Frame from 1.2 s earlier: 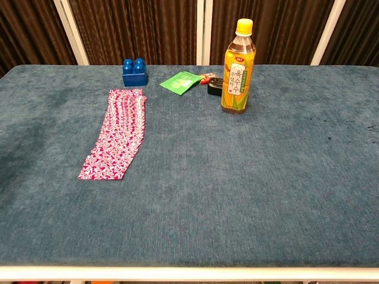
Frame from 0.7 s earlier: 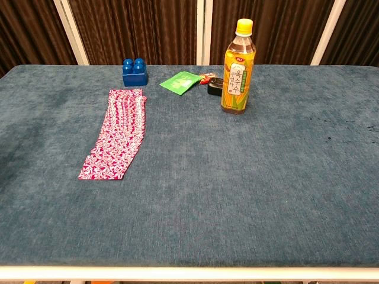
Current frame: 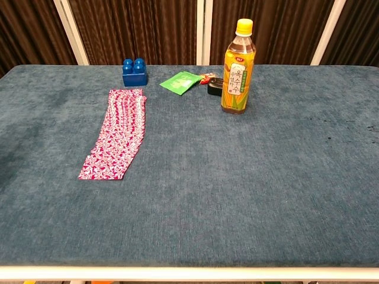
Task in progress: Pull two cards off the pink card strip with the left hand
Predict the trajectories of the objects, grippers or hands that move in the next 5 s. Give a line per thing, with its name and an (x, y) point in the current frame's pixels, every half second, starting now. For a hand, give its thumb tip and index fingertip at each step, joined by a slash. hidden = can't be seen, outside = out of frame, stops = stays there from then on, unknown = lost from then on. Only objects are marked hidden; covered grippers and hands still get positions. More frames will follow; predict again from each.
pink patterned playing card: (105, 167) (105, 167) (105, 167) (105, 167) (102, 166) (81, 165) (56, 161) (40, 155) stops
pink patterned playing card: (107, 162) (107, 162) (107, 162) (107, 162) (107, 162) (106, 161) (106, 161) (107, 162) (107, 162) (107, 163) (121, 169)
left robot hand: outside (0, 159)/(25, 124) (39, 181)/(74, 150) (67, 189)/(105, 163) (73, 189)/(109, 164) (51, 191)/(89, 164) (26, 186)/(64, 160) (23, 177)/(59, 152) (47, 179)/(83, 153) (70, 189)/(105, 164) (83, 196)/(119, 171)

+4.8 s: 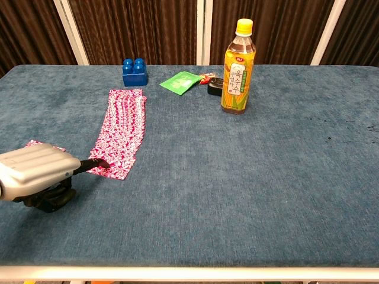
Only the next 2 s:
pink patterned playing card: (111, 166) (136, 174) (153, 200) (150, 195) (150, 195)
left robot hand: (75, 192)/(110, 167) (95, 202)/(132, 177) (107, 227)/(150, 202) (92, 177)/(130, 147) (34, 105)/(57, 60)

